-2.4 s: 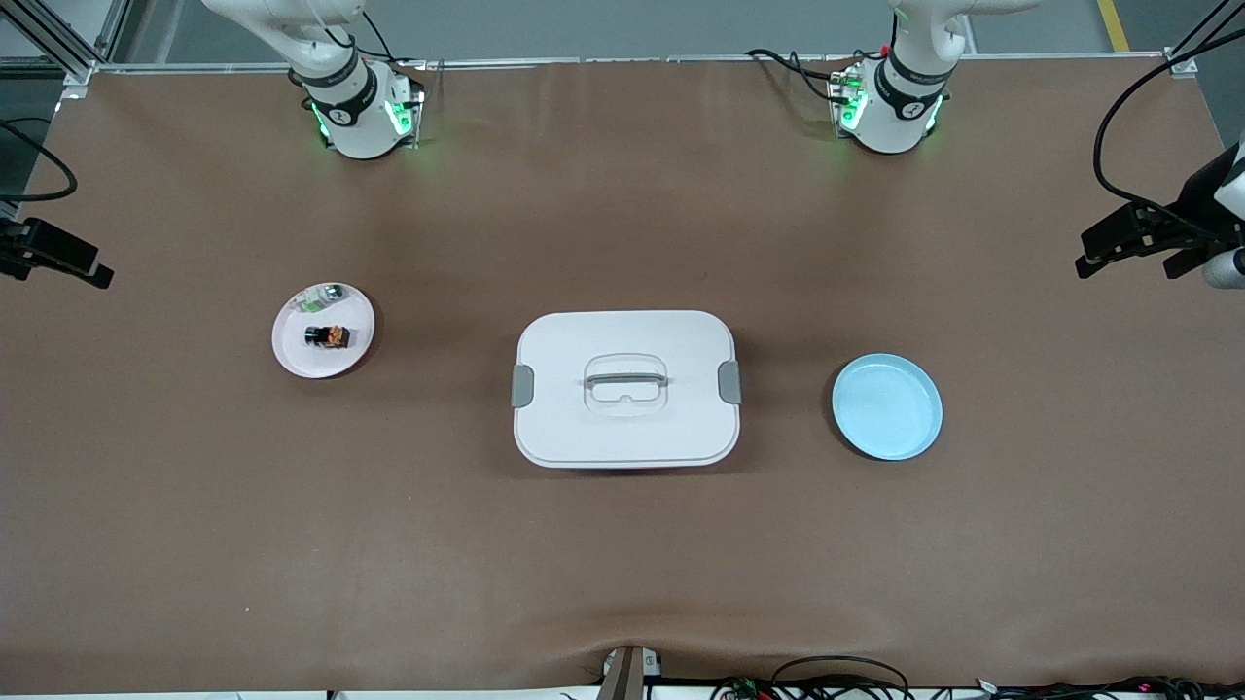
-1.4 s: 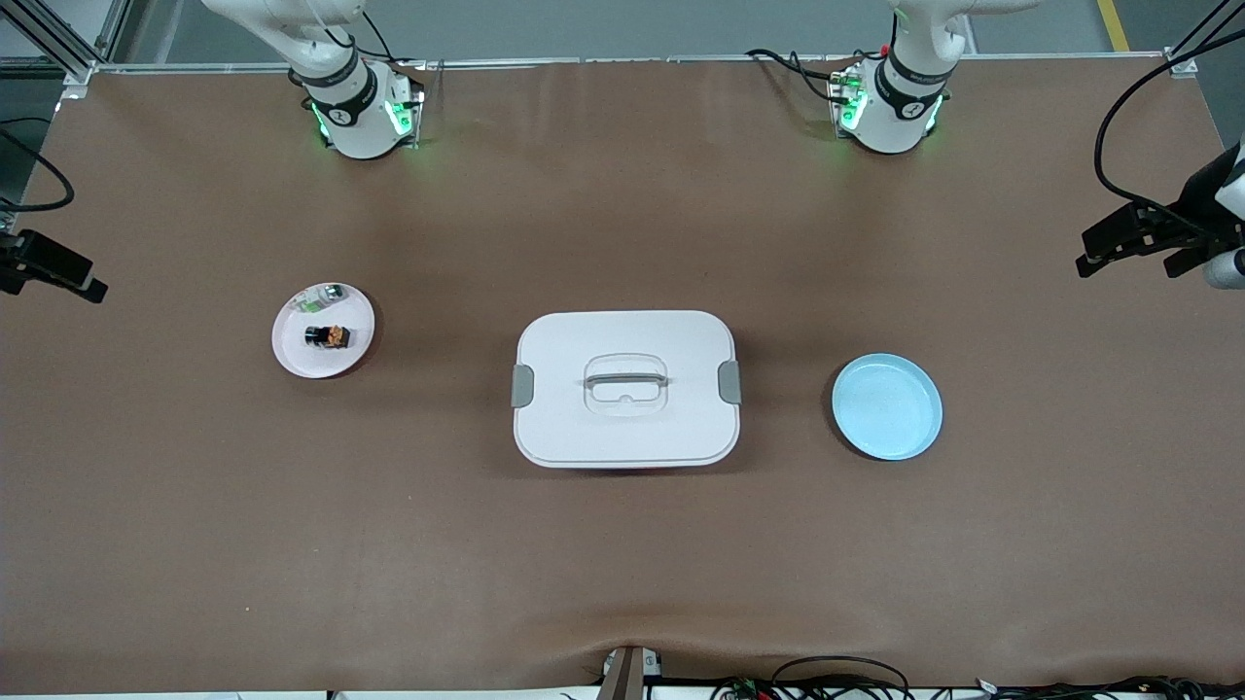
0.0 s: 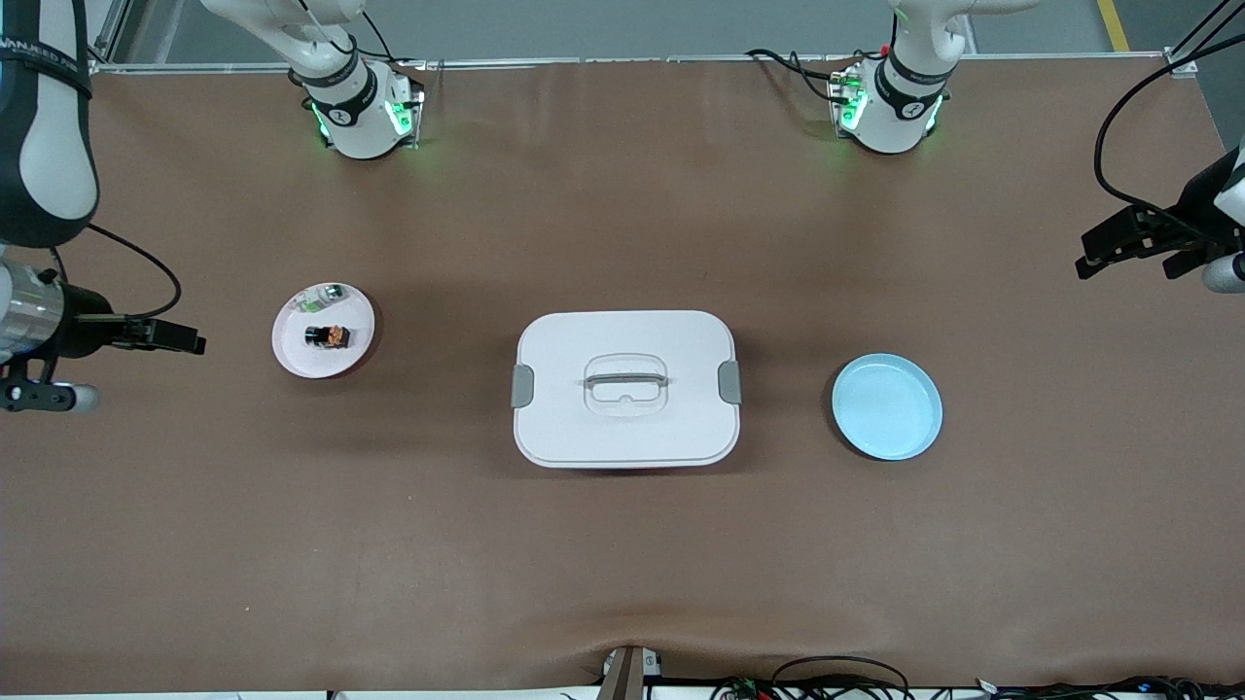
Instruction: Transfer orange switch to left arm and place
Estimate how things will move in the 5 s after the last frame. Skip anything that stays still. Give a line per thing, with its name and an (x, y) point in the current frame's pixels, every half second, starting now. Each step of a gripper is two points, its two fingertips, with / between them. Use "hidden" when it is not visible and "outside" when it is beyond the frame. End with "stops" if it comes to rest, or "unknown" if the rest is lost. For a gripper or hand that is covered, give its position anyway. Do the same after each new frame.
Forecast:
robot's right gripper: (134, 342)/(199, 347) (193, 331)/(252, 334) (250, 323)/(304, 324) (264, 326)/(316, 326) (277, 334)/(327, 335) (291, 339)/(339, 340) (297, 340)/(345, 340) (301, 338)/(349, 338) stops

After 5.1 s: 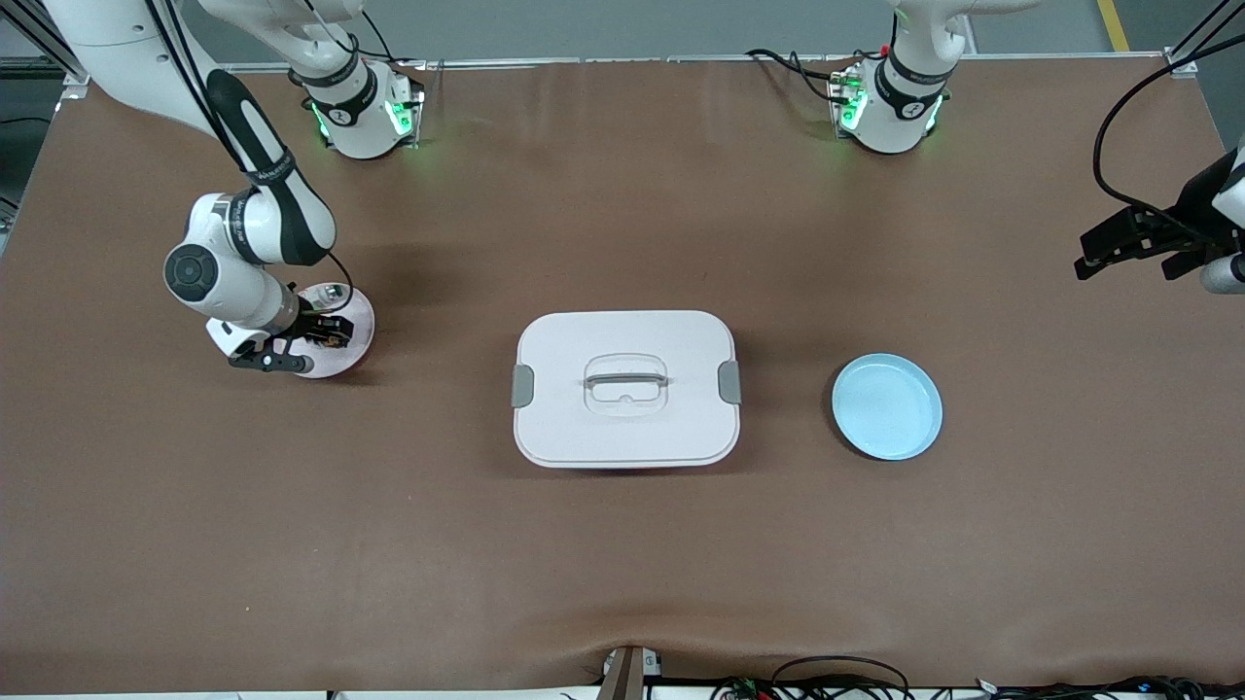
orange and black switch: (327, 336) (317, 336) (290, 333) (353, 335) (417, 338) (484, 349) (540, 357) (576, 361) (600, 367) (609, 370) (615, 373)
robot's left gripper: (1081, 273)/(1162, 273) (1081, 273)/(1162, 273) (1034, 254)/(1111, 265) (961, 219)/(1011, 241) (855, 267)/(890, 291) (743, 303)/(780, 317) (664, 317)/(707, 323) (625, 339)/(669, 340) (605, 345)/(649, 345) (595, 347)/(638, 345) (598, 350)/(617, 350)
robot's right gripper: (309, 333)/(344, 336) (295, 334)/(331, 338) (268, 320)/(307, 330) (342, 305)/(376, 329) (410, 310)/(435, 347) (489, 313)/(509, 359) (538, 319)/(556, 367) (572, 321)/(587, 371) (600, 331)/(611, 383) (611, 334)/(621, 387) (616, 333)/(626, 386)

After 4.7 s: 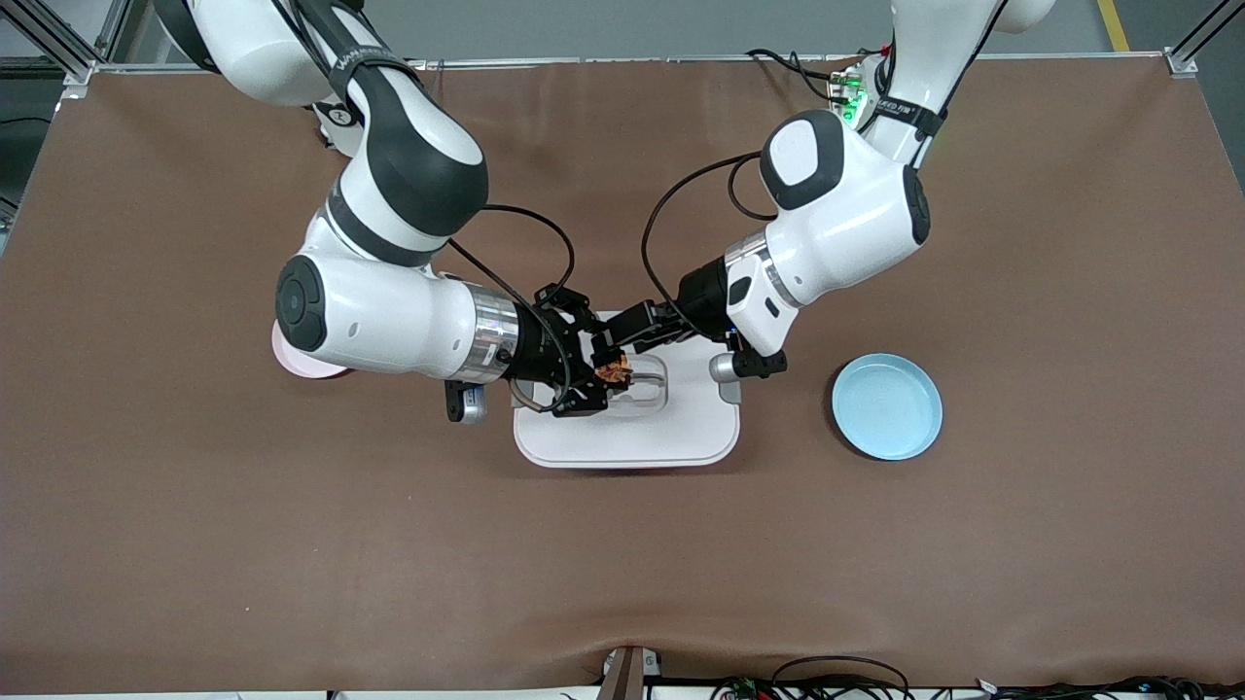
orange and black switch: (613, 371) (617, 373) (620, 379) (683, 346) (761, 311) (885, 284) (987, 310) (983, 343) (978, 376) (959, 400) (929, 410)
robot's left gripper: (595, 348)/(633, 347) (598, 351)/(616, 350) (602, 354)/(620, 354) (639, 330)/(657, 331) (738, 282)/(760, 288) (885, 243)/(912, 249) (972, 293)/(999, 293) (990, 349)/(1008, 336) (985, 387)/(989, 366) (951, 421)/(947, 398) (930, 428)/(925, 406)
robot's right gripper: (614, 333)/(624, 385) (617, 333)/(626, 386) (607, 328)/(618, 399) (523, 332)/(542, 401) (376, 334)/(408, 394) (303, 336)/(345, 381) (252, 345)/(306, 376) (195, 376)/(262, 382) (158, 395)/(231, 392) (120, 375)/(198, 384) (71, 347)/(156, 349)

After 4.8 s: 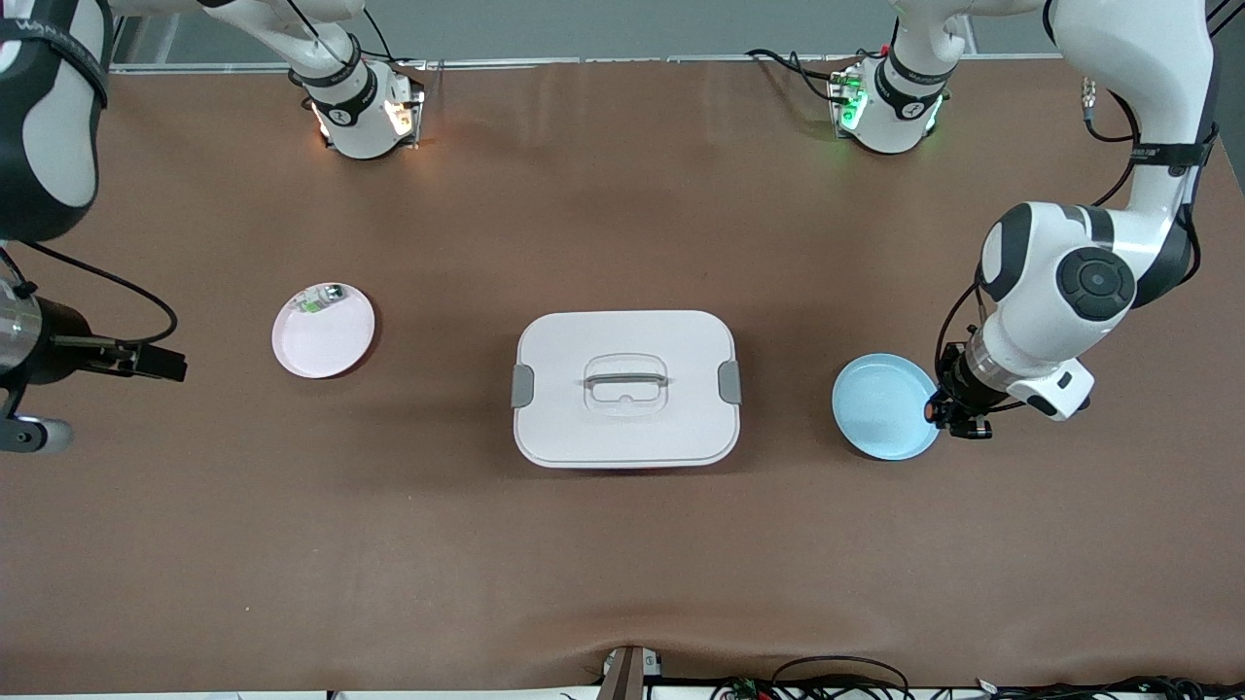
orange and black switch: (943, 410) (912, 409) (896, 408) stops
robot's left gripper: (942, 426)/(937, 403) (906, 422)/(902, 400) (888, 421)/(885, 400) (881, 418)/(878, 398) (877, 417)/(874, 397) (883, 430)/(881, 394) (909, 454)/(912, 403) (941, 443)/(975, 402) (958, 424)/(1011, 401) (999, 416)/(1061, 406) (1046, 408)/(1115, 400)
robot's right gripper: (96, 360)/(178, 370) (40, 343)/(121, 341) (51, 336)/(130, 337) (74, 320)/(151, 323) (92, 312)/(164, 321) (95, 313)/(164, 325) (75, 303)/(147, 314) stops

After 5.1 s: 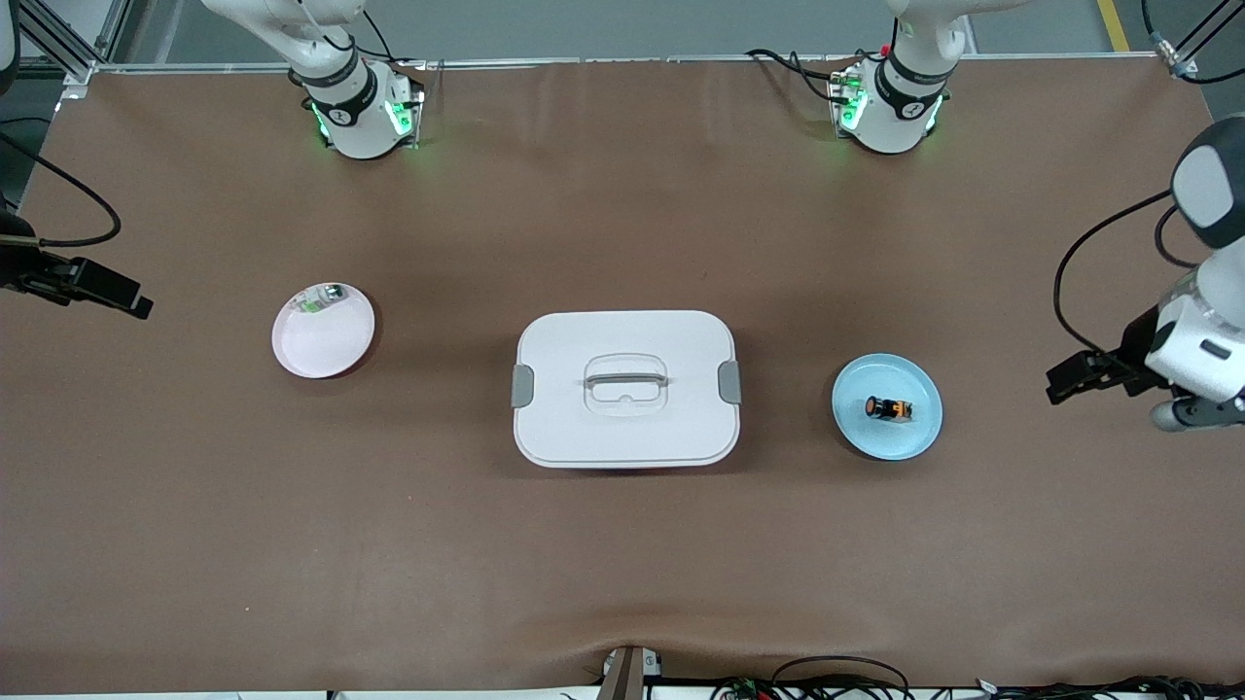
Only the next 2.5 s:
robot's left gripper: (1056, 397)/(1127, 389) (1085, 350)/(1159, 342) (1092, 297)/(1169, 291) (1089, 272)/(1166, 268) (1097, 251)/(1176, 247) (1086, 265)/(1164, 259)

